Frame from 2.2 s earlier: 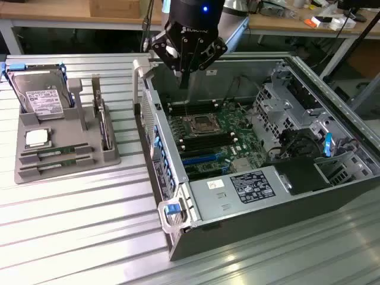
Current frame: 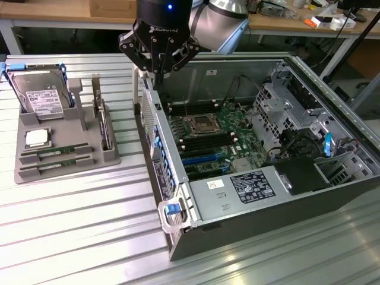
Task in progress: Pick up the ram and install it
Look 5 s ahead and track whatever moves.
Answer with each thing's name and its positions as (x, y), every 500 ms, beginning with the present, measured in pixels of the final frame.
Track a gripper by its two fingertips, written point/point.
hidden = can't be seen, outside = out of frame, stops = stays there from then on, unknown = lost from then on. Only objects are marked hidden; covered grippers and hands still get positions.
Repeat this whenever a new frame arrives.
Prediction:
gripper: (160, 88)/(160, 88) (157, 88)/(157, 88) (155, 88)/(155, 88) (151, 88)/(151, 88) (146, 88)/(146, 88) (141, 89)/(141, 89) (135, 89)/(135, 89) (128, 90)/(128, 90) (123, 90)/(123, 90) (119, 90)/(119, 90) (115, 91)/(115, 91)

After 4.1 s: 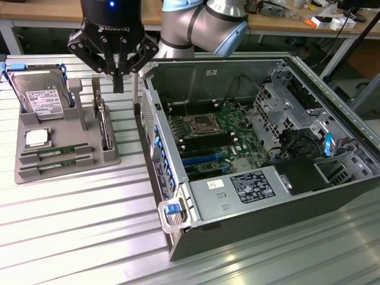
gripper: (122, 90)/(122, 90) (118, 90)/(118, 90) (114, 91)/(114, 91) (109, 91)/(109, 91) (106, 91)/(106, 91) (102, 91)/(101, 91) (97, 92)/(97, 92) (95, 92)/(95, 92) (91, 92)/(91, 92) (85, 93)/(85, 93) (76, 93)/(76, 93)

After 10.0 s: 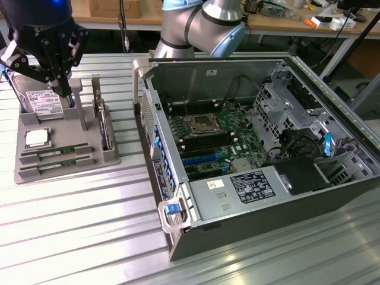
gripper: (66, 93)/(66, 93) (66, 93)/(66, 93) (65, 93)/(65, 93) (65, 93)/(65, 93) (65, 93)/(65, 93) (64, 93)/(64, 93) (64, 93)/(64, 93) (63, 93)/(63, 93) (63, 93)/(63, 94) (63, 88)/(63, 99) (63, 92)/(62, 103)

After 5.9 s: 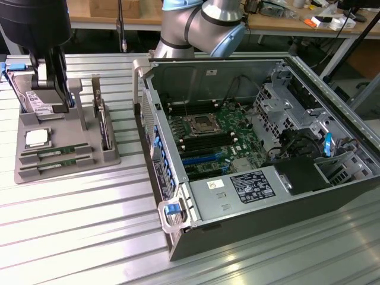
gripper: (64, 100)/(63, 111) (65, 104)/(64, 115) (66, 107)/(65, 118) (66, 109)/(66, 120) (67, 111)/(67, 122) (68, 113)/(68, 124) (68, 115)/(68, 125) (69, 117)/(69, 128) (70, 120)/(70, 130) (70, 122)/(70, 133) (70, 125)/(70, 135)

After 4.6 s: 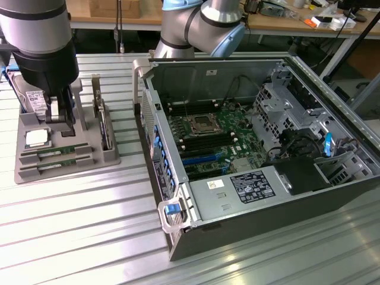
gripper: (70, 123)/(70, 134) (70, 125)/(71, 136) (71, 128)/(71, 138) (72, 131)/(73, 142) (73, 134)/(73, 145) (74, 137)/(74, 147) (75, 139)/(75, 149) (75, 142)/(75, 152) (71, 145)/(71, 155) (68, 148)/(68, 158) (65, 152)/(66, 162)

